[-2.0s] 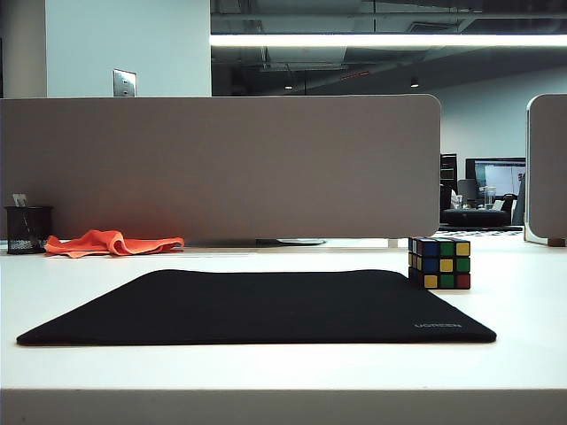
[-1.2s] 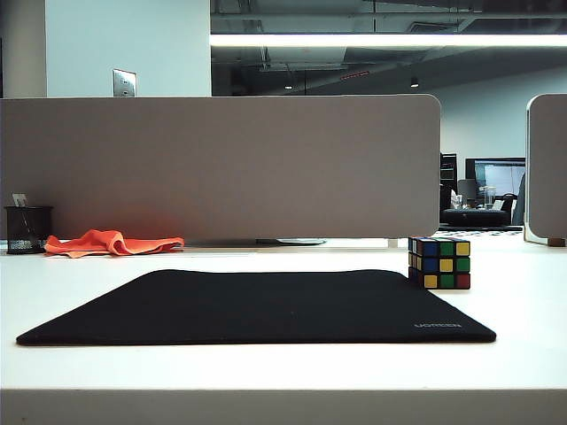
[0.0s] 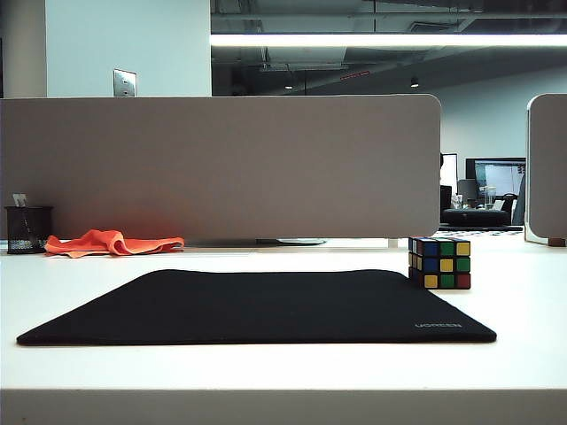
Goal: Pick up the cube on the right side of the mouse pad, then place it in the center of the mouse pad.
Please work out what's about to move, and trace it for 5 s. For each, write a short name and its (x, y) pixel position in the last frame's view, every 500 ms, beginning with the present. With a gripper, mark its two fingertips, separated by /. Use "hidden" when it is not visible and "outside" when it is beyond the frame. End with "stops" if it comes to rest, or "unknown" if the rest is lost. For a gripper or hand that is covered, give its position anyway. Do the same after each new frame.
Rubik's cube: (439, 263) (439, 263) (439, 263) (439, 263) (439, 263) (439, 263) (439, 263) (439, 263) (439, 263) (437, 246) (434, 227)
robot's left gripper: outside outside outside (78, 23)/(80, 22) (73, 32)/(92, 21) (76, 46)/(105, 30) (78, 46)/(107, 28) (76, 50)/(105, 32) stops
robot's right gripper: outside outside outside outside outside (472, 109)/(537, 109) (414, 172)/(477, 177) (413, 226)/(475, 227) (410, 249)/(472, 250) (415, 251)/(461, 253) (414, 226)/(460, 228)

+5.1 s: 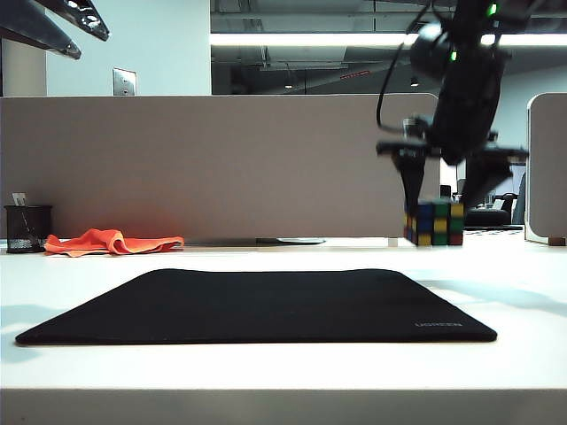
Rubik's cube: (433, 223) (349, 134) (289, 195) (270, 257) (267, 268) stops
robot's left gripper: (76, 51)/(104, 34) (76, 52)/(104, 34) (76, 52)/(104, 34) (76, 52)/(104, 34) (82, 48)/(96, 40) (40, 2)/(42, 1) outside outside outside outside outside
robot's right gripper: (412, 213)/(457, 215) (330, 117)/(372, 128) (270, 189)/(313, 192) (248, 243)/(299, 248) (337, 110)/(341, 111) outside outside outside outside outside outside

